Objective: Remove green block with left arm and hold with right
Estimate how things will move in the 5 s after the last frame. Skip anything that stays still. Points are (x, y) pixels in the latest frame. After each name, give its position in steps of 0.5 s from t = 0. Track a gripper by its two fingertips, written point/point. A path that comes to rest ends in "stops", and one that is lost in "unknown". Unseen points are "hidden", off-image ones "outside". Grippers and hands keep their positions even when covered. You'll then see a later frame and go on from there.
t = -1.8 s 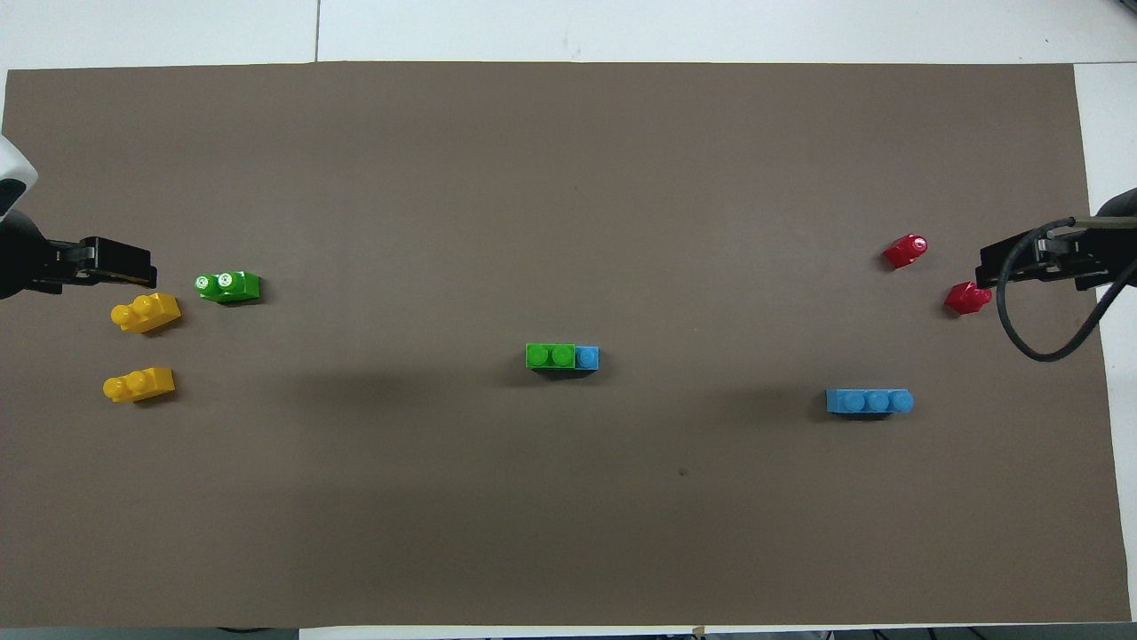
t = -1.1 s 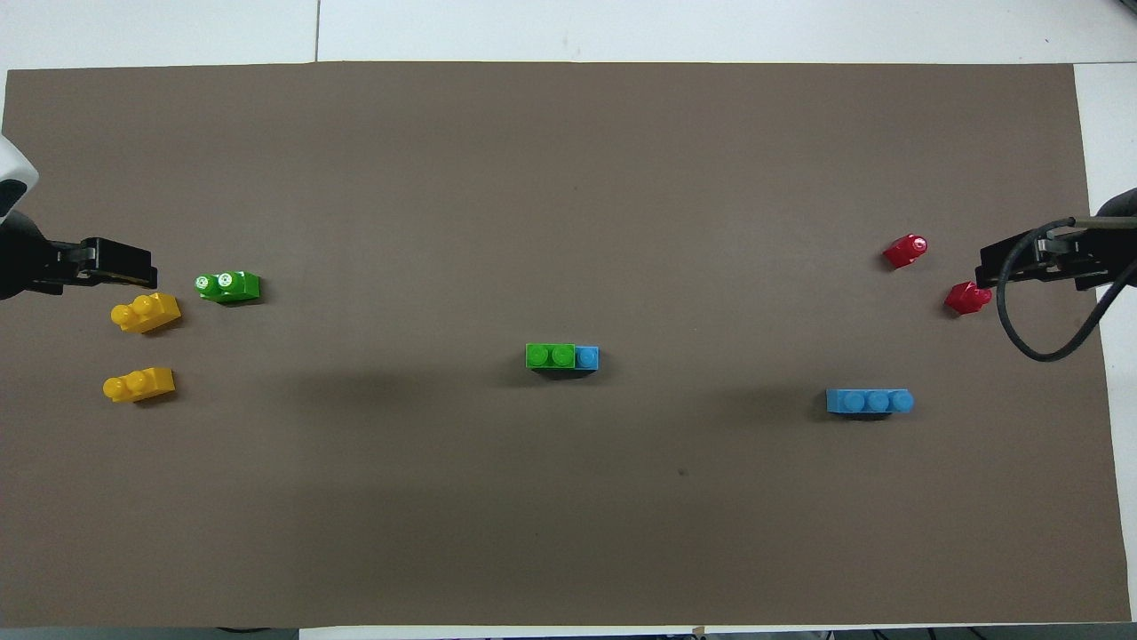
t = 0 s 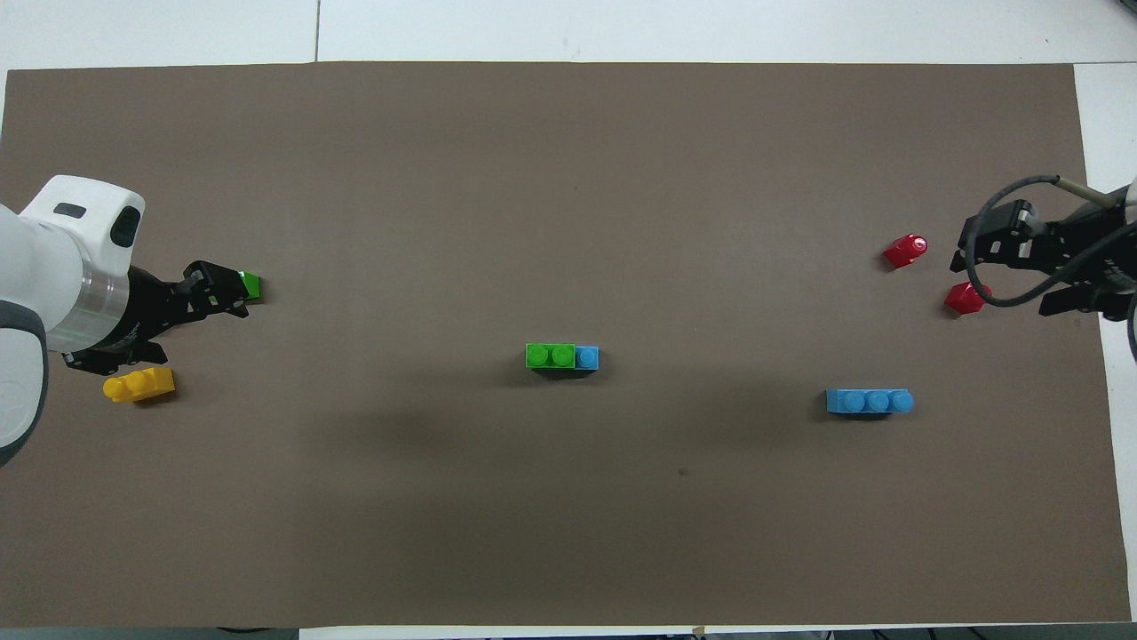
robot's left gripper: (235, 307)/(160, 350) (243, 277)/(194, 345) (350, 272)/(326, 346) (437, 273)/(430, 344) (484, 283)/(484, 355) (528, 303)/(529, 376) (531, 312)/(532, 380) (538, 320)/(541, 386) stops
robot's right gripper: (1039, 304)/(956, 262) (895, 357)/(850, 280) (799, 365)/(779, 287) (714, 359)/(706, 283) (671, 371)/(659, 300) (644, 379)/(634, 309) (628, 385)/(618, 317) (616, 393)/(608, 326) (616, 393)/(608, 328) (606, 395)/(598, 331) (594, 398)/(588, 336)

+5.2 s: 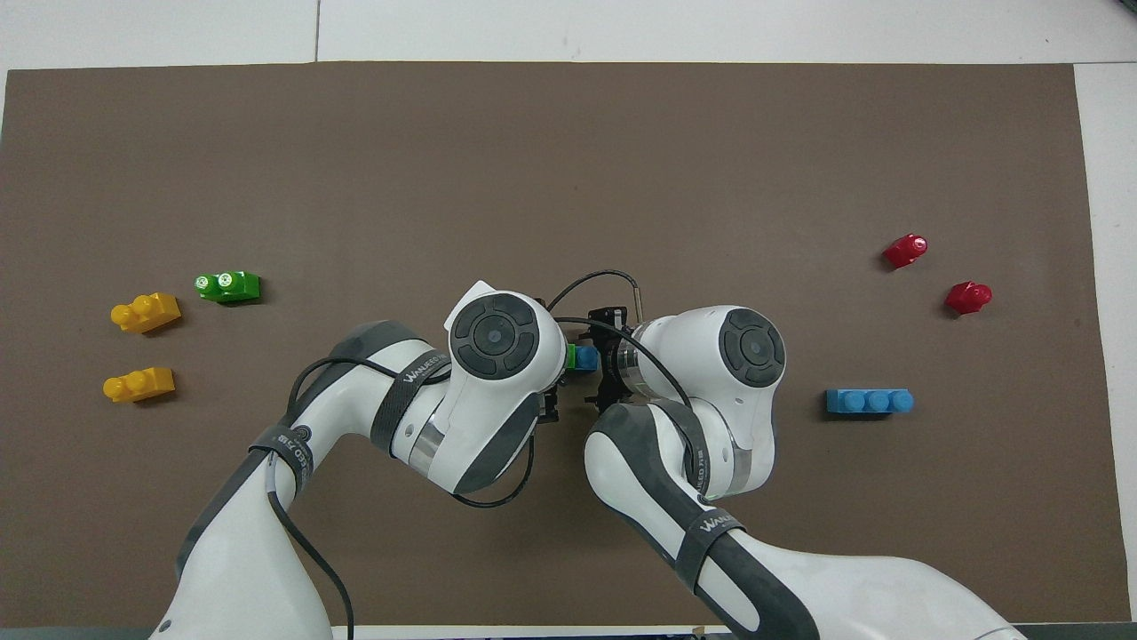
green block: (551, 356) hidden hidden hidden hidden hidden hidden (357, 347) (252, 368) (193, 379) (203, 373)
long blue block: (563, 359) (560, 370) (560, 370) (560, 370) (560, 370) (560, 370) (577, 357) (639, 312) (739, 306) (816, 322) (841, 331)
robot's left gripper: (539, 328)/(547, 392) (542, 328)/(549, 392) (544, 333)/(551, 391) (551, 347)/(555, 400) (550, 352)/(554, 393) (548, 356)/(550, 380) (507, 341)/(508, 366) (390, 332)/(384, 358) (247, 350)/(227, 371) (211, 370)/(185, 380) (219, 368)/(194, 371)
robot's right gripper: (590, 395)/(584, 338) (582, 381)/(580, 358) (582, 381)/(579, 358) (583, 379)/(581, 356) (583, 379)/(581, 356) (583, 379)/(580, 356) (584, 376)/(581, 353) (650, 315)/(646, 291) (767, 312)/(763, 288) (840, 326)/(835, 303) (863, 340)/(857, 317)

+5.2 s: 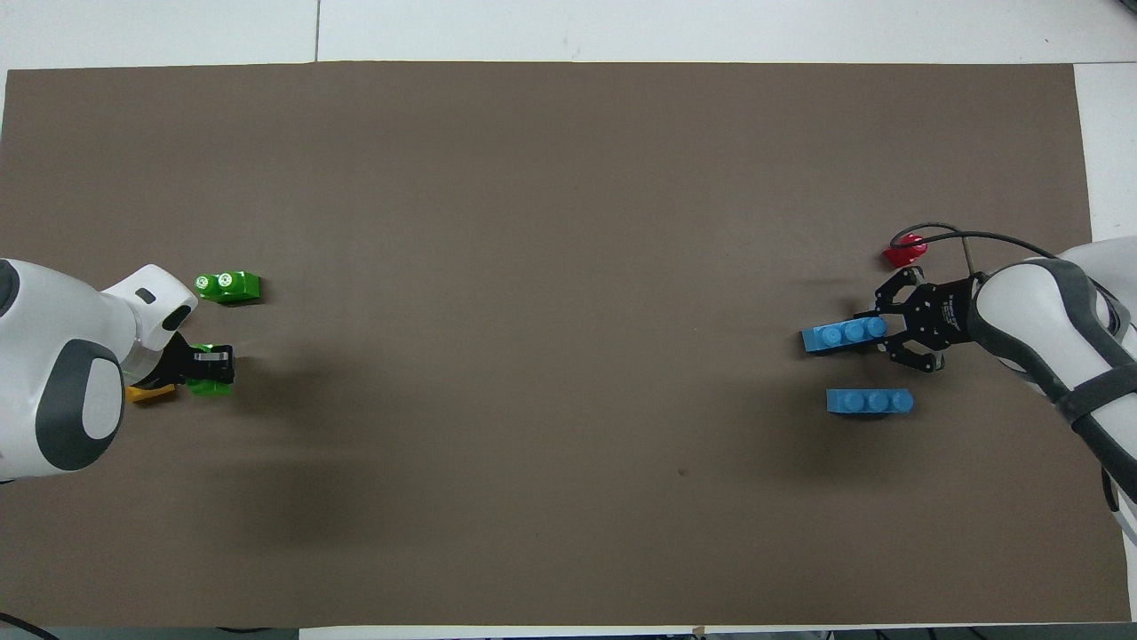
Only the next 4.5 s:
robot's left gripper: (223, 372)/(199, 375) (233, 379)/(209, 381) (234, 378)/(211, 381) (237, 380)/(211, 382) (248, 376)/(196, 381) (216, 349)/(144, 356) (158, 332)/(75, 341) (146, 308)/(55, 313) (156, 279)/(66, 282) (137, 283)/(46, 289)
robot's right gripper: (862, 340)/(856, 317) (861, 339)/(856, 317) (867, 340)/(854, 282) (905, 325)/(890, 254) (969, 305)/(928, 233) (1033, 302)/(954, 263) (1059, 282)/(969, 266) (1064, 275)/(973, 265) (1065, 273)/(974, 264) (1075, 264)/(983, 255)

